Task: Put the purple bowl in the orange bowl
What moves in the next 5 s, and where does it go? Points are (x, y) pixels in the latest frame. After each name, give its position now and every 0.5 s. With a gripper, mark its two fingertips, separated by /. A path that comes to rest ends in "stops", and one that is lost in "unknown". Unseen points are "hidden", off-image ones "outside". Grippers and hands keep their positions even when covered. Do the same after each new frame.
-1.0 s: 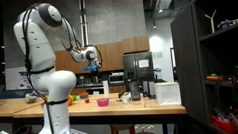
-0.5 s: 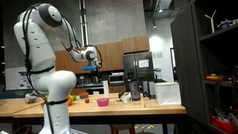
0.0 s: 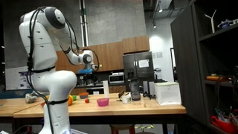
translucent purple bowl: (103, 102) (103, 102) (103, 102) (103, 102) (103, 102) (103, 102) (103, 102) (103, 102) (102, 101) (99, 99) (95, 96)
gripper: (95, 86)/(87, 86) (93, 90)/(86, 90) (96, 94)/(88, 94) (100, 95)/(92, 96) (100, 95)/(92, 96) (101, 97)/(93, 97) (102, 100)/(95, 100) (100, 102)/(98, 102) (98, 100)/(98, 100) (94, 99)/(94, 99) (91, 96)/(91, 96)

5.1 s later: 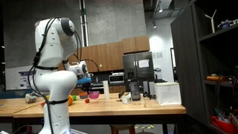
translucent purple bowl: (94, 95) (90, 92) (86, 92) (85, 92) (83, 91) (83, 91) (83, 92) (84, 93) stops
gripper: (90, 95)/(89, 95) (86, 93)/(85, 93) (82, 93)/(82, 93) (81, 93)/(80, 93) (79, 92)/(79, 92) (79, 92)/(79, 92) (80, 91)/(80, 91) (81, 93)/(81, 93) (81, 93)/(80, 94) (82, 91)/(78, 93) (84, 88)/(78, 90)

